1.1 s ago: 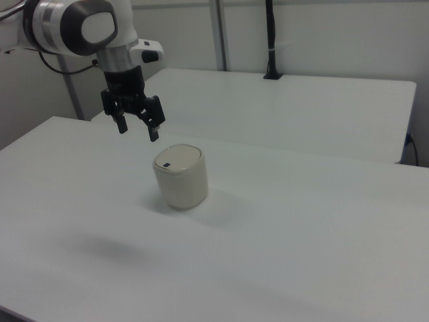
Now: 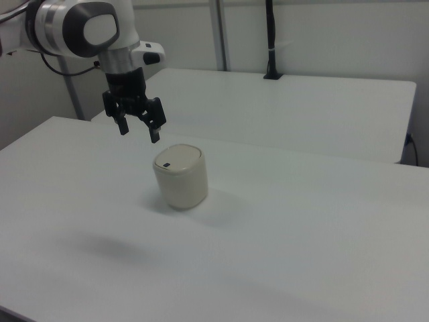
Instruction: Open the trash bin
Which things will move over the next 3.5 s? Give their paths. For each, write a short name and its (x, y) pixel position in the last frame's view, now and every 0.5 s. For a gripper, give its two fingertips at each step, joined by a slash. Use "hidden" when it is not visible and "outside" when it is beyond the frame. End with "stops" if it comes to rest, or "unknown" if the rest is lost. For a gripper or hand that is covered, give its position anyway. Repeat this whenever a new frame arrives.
cream trash bin lid: (178, 157) (178, 157) (178, 157) (178, 157) (179, 154) (182, 144) (185, 135) (185, 134)
gripper: (156, 141)/(128, 134) (151, 142)/(136, 139) (161, 140)/(161, 140) (177, 158)/(177, 158) (174, 165)/(174, 165) (174, 163)/(174, 162) (162, 143)/(145, 139) (159, 136)/(130, 130)

